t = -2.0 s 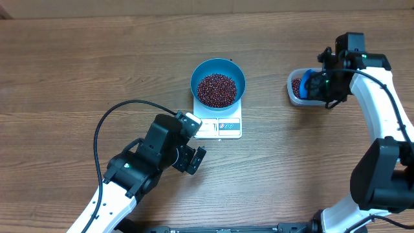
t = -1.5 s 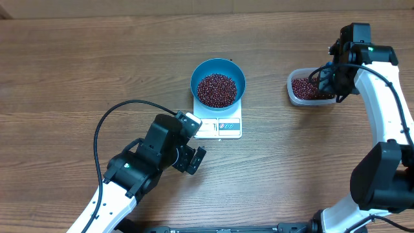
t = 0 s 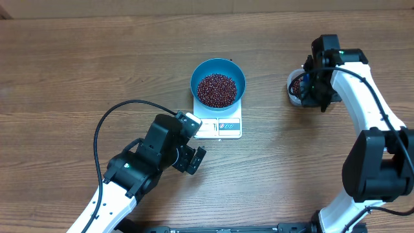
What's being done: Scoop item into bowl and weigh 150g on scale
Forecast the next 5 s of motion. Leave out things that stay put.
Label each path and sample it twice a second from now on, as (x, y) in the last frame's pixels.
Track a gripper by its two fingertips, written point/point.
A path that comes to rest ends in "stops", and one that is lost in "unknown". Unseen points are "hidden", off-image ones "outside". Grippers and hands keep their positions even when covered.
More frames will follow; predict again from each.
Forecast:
blue plastic scoop: (313, 86) (306, 87) (305, 86) (313, 87) (319, 83) (314, 84) (309, 86) (311, 86) (319, 85) (312, 84) (313, 76)
robot's right gripper: (312, 104)/(312, 104) (301, 105)/(301, 105) (300, 103)/(300, 103) (308, 100)/(308, 100) (323, 97)/(323, 97) (325, 99)/(325, 99) (311, 102)/(311, 102) (310, 103)/(310, 103) (317, 101)/(317, 101) (312, 95)/(312, 95) (320, 93)/(320, 93)

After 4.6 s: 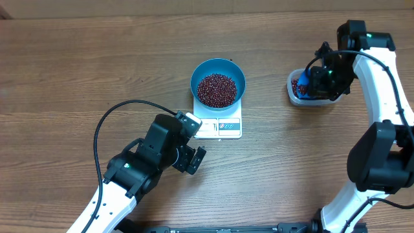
blue plastic scoop: (311, 84) (314, 73) (316, 63) (270, 66) (253, 66) (245, 64) (242, 63) (239, 63) stops
robot's right gripper: (311, 95)/(311, 95) (321, 91)/(321, 91) (313, 75)/(313, 75) (271, 79)/(271, 79) (254, 81)/(254, 81) (248, 79)/(248, 79) (244, 80)/(244, 80) stops

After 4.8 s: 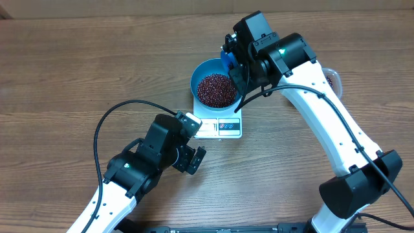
blue plastic scoop: (236, 63) (236, 63) (234, 65) (264, 60) (301, 52) (331, 60) (342, 67) (333, 70) (326, 74) (329, 86) (327, 99)
robot's right gripper: (243, 80)/(243, 80) (242, 80)/(242, 80) (241, 81)/(241, 81) (246, 76)/(246, 76) (293, 66)/(293, 66) (331, 75)/(331, 75) (340, 81)/(340, 81) (337, 81)/(337, 81) (333, 81)/(333, 81) (328, 87)/(328, 87) (322, 117)/(322, 117)

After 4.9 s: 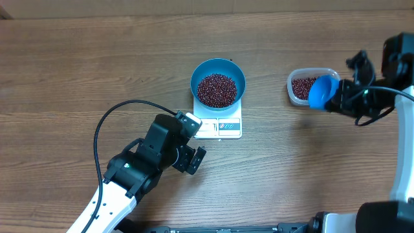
blue plastic scoop: (331, 95) (313, 119) (304, 133) (304, 139) (305, 144) (306, 148) stops
robot's right gripper: (326, 110)/(326, 110) (310, 133)/(310, 133) (299, 142)/(301, 143) (297, 139)/(308, 145) (308, 136)/(335, 151) (315, 116)/(342, 131) (310, 95)/(340, 107) (300, 97)/(336, 101) (302, 107)/(339, 108) (309, 94)/(352, 78) (297, 117)/(338, 103)

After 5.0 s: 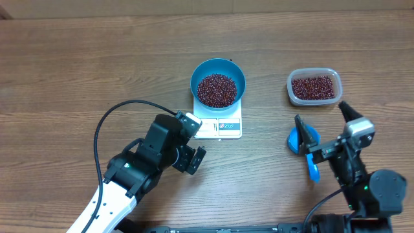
robot's left gripper: (174, 132)/(202, 150) (174, 132)/(202, 150) (174, 132)/(202, 150) (174, 132)/(202, 150) (174, 132)/(202, 150) (170, 139)/(198, 157) (147, 107)/(181, 120) (104, 98)/(146, 104) (115, 120)/(152, 126) (119, 133)/(154, 137) (119, 134)/(154, 139)
robot's right gripper: (297, 117)/(338, 103) (290, 130)/(327, 118) (285, 135)/(319, 125) stops

